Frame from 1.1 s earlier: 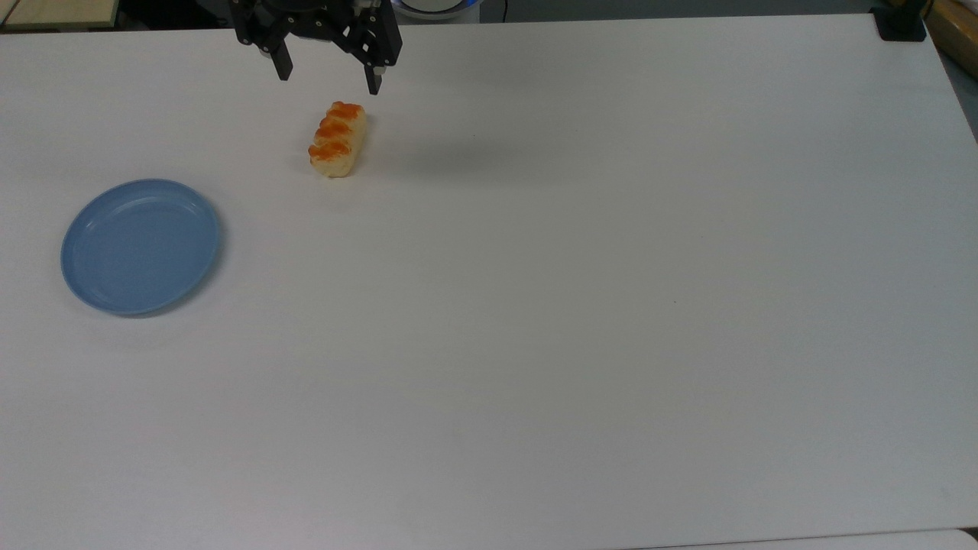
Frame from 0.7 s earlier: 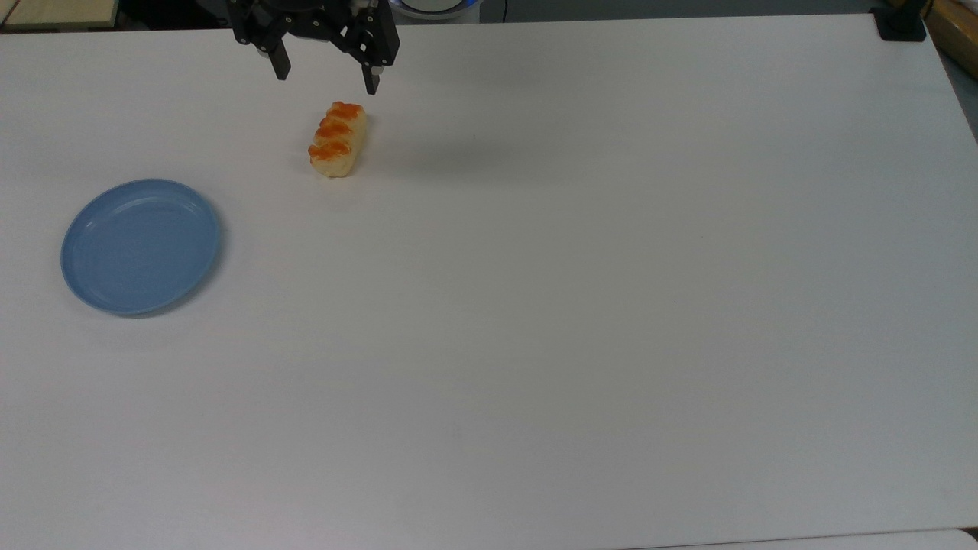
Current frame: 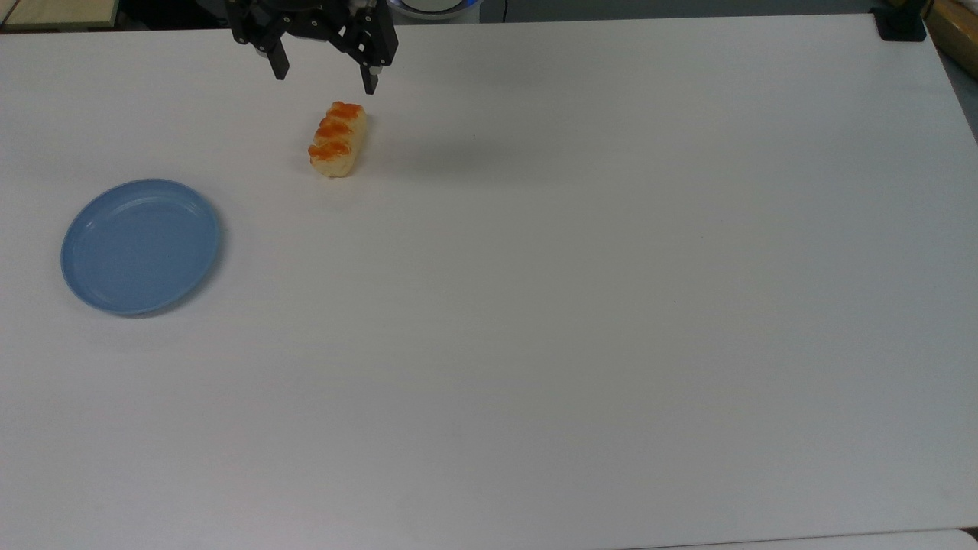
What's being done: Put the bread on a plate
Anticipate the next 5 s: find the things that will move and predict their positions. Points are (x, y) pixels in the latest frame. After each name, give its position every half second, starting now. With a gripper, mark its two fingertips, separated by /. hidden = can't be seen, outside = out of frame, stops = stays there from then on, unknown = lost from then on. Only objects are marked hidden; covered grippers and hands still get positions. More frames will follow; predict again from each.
golden bread roll: (338, 139) (338, 139) (338, 139) (338, 139) (338, 139) (338, 139) (338, 139) (337, 139) (335, 141) (334, 146) (249, 143)
black two-finger gripper: (280, 79)/(370, 93) (277, 66)/(365, 81) (245, 24)/(333, 36) (261, 47)/(344, 59) (285, 101)/(358, 113) (306, 125)/(373, 137) (312, 132)/(376, 145) (306, 131)/(370, 144) (306, 136)/(361, 148) (312, 142)/(347, 151) (228, 139)/(263, 148)

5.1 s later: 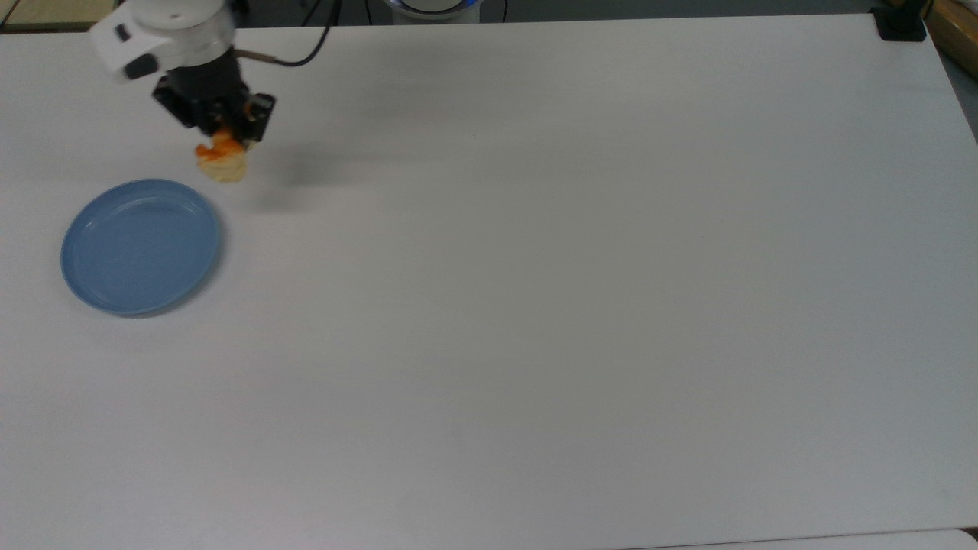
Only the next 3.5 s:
golden bread roll: (231, 142) (123, 204) (122, 237) stops
black two-finger gripper: (209, 137)/(244, 147) (97, 199)/(134, 214) (90, 234)/(136, 252) (64, 216)/(129, 239) (132, 107)/(216, 126) (272, 74)/(364, 82) (322, 63)/(414, 66) (319, 43)/(413, 46)

